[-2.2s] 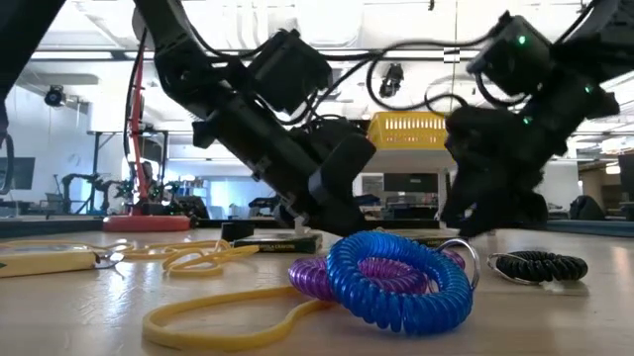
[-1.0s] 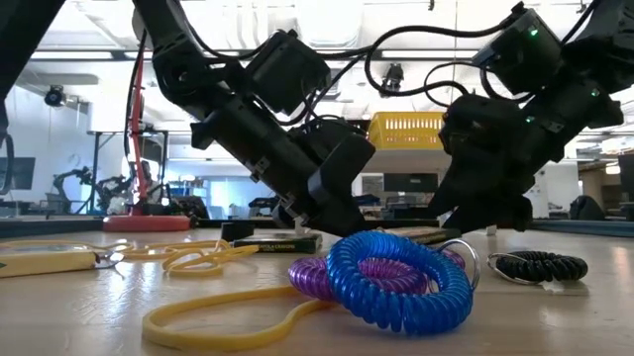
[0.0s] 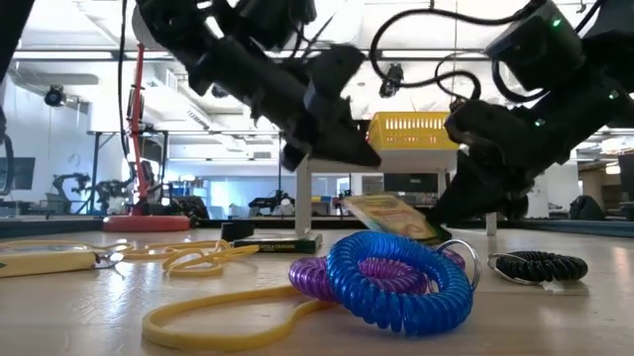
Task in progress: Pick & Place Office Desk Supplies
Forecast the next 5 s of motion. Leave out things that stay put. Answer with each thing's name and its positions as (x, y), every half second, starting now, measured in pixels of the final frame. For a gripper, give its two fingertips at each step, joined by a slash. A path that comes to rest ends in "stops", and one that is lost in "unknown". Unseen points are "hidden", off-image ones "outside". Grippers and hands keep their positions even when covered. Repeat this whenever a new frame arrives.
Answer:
yellow Crayola crayon box: (395, 221) (402, 246) (402, 246) (402, 246) (410, 224) (418, 204) (424, 194) (416, 204) (390, 228) (374, 243) (374, 243)
robot's left gripper: (379, 164)/(379, 164) (350, 178)/(350, 178) (342, 228)/(344, 227) (360, 236)/(360, 236) (378, 216)/(378, 216) (422, 160)/(422, 159) (435, 140)/(435, 140) (451, 108)/(451, 108) (378, 132)/(379, 132) (351, 182)/(353, 181) (360, 170)/(362, 169)
robot's right gripper: (429, 224)/(429, 224) (427, 214)/(427, 214) (451, 227)/(450, 231) (458, 254)/(457, 258) (447, 256)/(447, 257) (445, 249)/(445, 249) (434, 251)/(435, 252) (436, 252)/(438, 253) (436, 251)/(437, 252) (448, 221)/(446, 223) (443, 229)/(417, 212)

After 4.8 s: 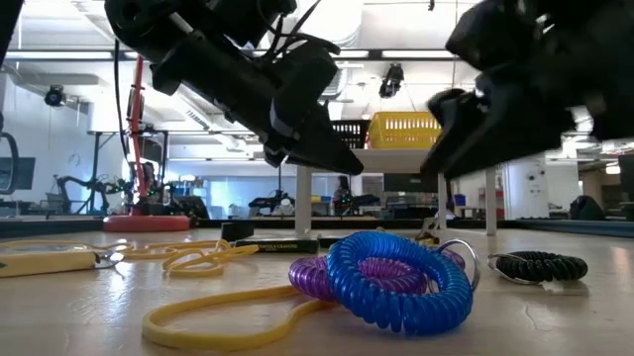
yellow Crayola crayon box: (374, 243) (374, 243) (400, 222) (426, 200) (443, 183) (432, 177) (409, 181) (366, 164) (348, 161) (341, 168) (356, 148)
robot's left gripper: (359, 171)/(361, 170) (358, 172)/(360, 171) (325, 120)/(325, 120) (375, 90)/(373, 82) (401, 166)/(409, 161) (410, 196)/(414, 197) (369, 224)/(371, 225) (342, 200)/(343, 199) (329, 186)/(330, 184) (317, 197)/(317, 197) (317, 198)/(316, 198)
robot's right gripper: (442, 183)/(422, 179) (425, 248)/(410, 236) (421, 190)/(421, 190) (459, 118)/(459, 118) (447, 139)/(447, 139) (438, 126)/(438, 126) (452, 133)/(448, 135) (386, 100)/(379, 117) (351, 130)/(348, 139) (369, 150)/(360, 162) (337, 128)/(334, 139)

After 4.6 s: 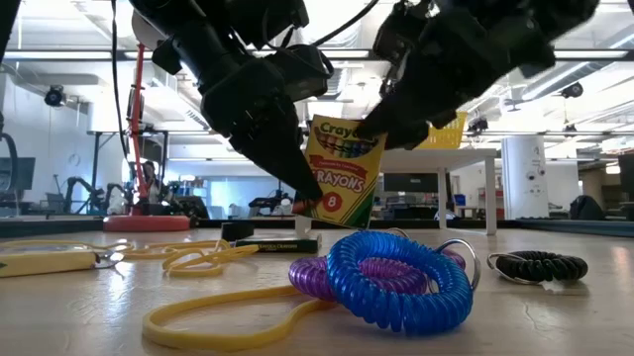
yellow Crayola crayon box: (340, 169) (360, 143) (381, 117) (400, 95) (413, 83) (401, 102) (390, 117) hidden hidden hidden hidden
robot's left gripper: (317, 197)/(317, 197) (317, 199)/(316, 198) (314, 147)/(312, 141) (294, 97)/(298, 91) (279, 122)/(283, 117) (279, 123)/(283, 118) (279, 123)/(283, 118) (286, 109)/(290, 102) (288, 100)/(292, 90) stops
robot's right gripper: (354, 137)/(347, 154) (337, 130)/(335, 139) (363, 128)/(364, 129) (420, 35)/(421, 36) (416, 67)/(417, 68) (398, 82)/(401, 84) (405, 97)/(417, 101) (402, 30)/(410, 38) (486, 86)/(467, 103) (550, 261)/(483, 255) (564, 292)/(553, 289)

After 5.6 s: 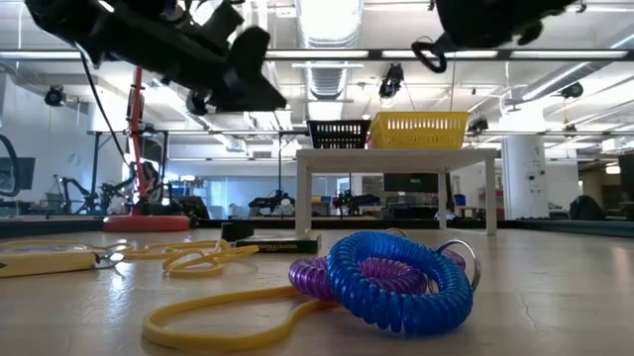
yellow rubber band: hidden hidden hidden hidden hidden hidden hidden hidden hidden (464, 103) (386, 84)
robot's left gripper: (277, 106)/(287, 103) (259, 127)/(269, 125) (264, 120)/(274, 119) (291, 110)/(298, 105) (305, 94)/(310, 90) (305, 95)/(310, 90) (303, 103)/(308, 100) (303, 103)/(308, 100) (301, 112)/(306, 109) (310, 90)/(312, 85) (320, 49)/(320, 44)
robot's right gripper: (433, 52)/(434, 52) (407, 96)/(408, 97) (407, 137)/(408, 137) (404, 105)/(407, 109) (444, 62)/(441, 68) outside outside outside outside (468, 95)/(468, 95) (392, 67)/(392, 67)

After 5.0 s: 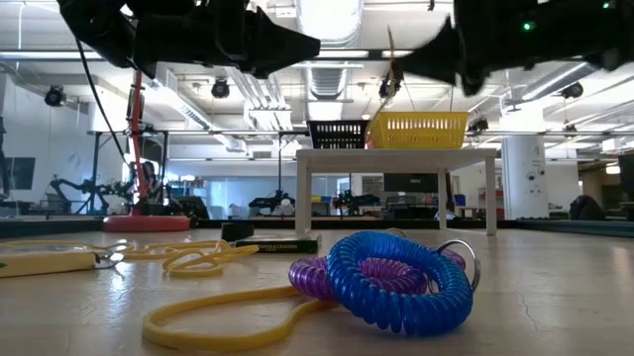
yellow rubber band: (386, 84) (369, 85) (355, 86) hidden hidden hidden hidden hidden hidden hidden hidden
robot's left gripper: (320, 49)/(320, 44) (354, 73)/(356, 61) (364, 77)/(366, 68) (361, 66)/(361, 66) (346, 49)/(346, 49) (322, 109)/(325, 108) (324, 104)/(329, 101) (323, 108)/(328, 103) (346, 102)/(345, 94) (346, 94)/(345, 84) (343, 104)/(343, 95)
robot's right gripper: (392, 67)/(392, 67) (359, 46)/(359, 46) (357, 57)/(357, 57) (378, 80)/(379, 81) (398, 79)/(398, 80) (393, 97)/(393, 98) (392, 95)/(392, 97) (390, 122)/(391, 123) (546, 195)/(535, 206) (509, 189)/(494, 208) (427, 235)/(386, 235)

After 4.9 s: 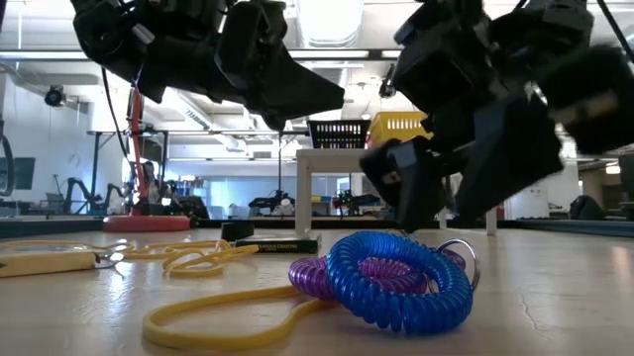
purple coil keychain: (428, 262) (432, 261) (465, 236) (509, 130) (395, 76) hidden hidden hidden hidden hidden hidden
light green coil keychain: hidden (351, 240) hidden hidden hidden hidden hidden hidden hidden hidden (365, 246)
robot's left gripper: (344, 102)/(343, 94) (342, 107)/(342, 98) (342, 109)/(342, 100) (340, 113)/(342, 105) (340, 113)/(343, 106) (340, 115)/(342, 108) (339, 115)/(342, 108) (315, 107)/(317, 103) (235, 174)/(231, 172) (232, 201)/(232, 201) (233, 219)/(233, 219)
robot's right gripper: (457, 218)/(409, 228) (416, 261)/(385, 256) (473, 284)/(470, 284) (456, 73)/(453, 74) (408, 89)/(409, 89) (416, 132)/(418, 133) (411, 88)/(415, 92) (420, 13)/(414, 19) (382, 110)/(382, 113) (336, 208)/(344, 214) (322, 251)/(332, 252)

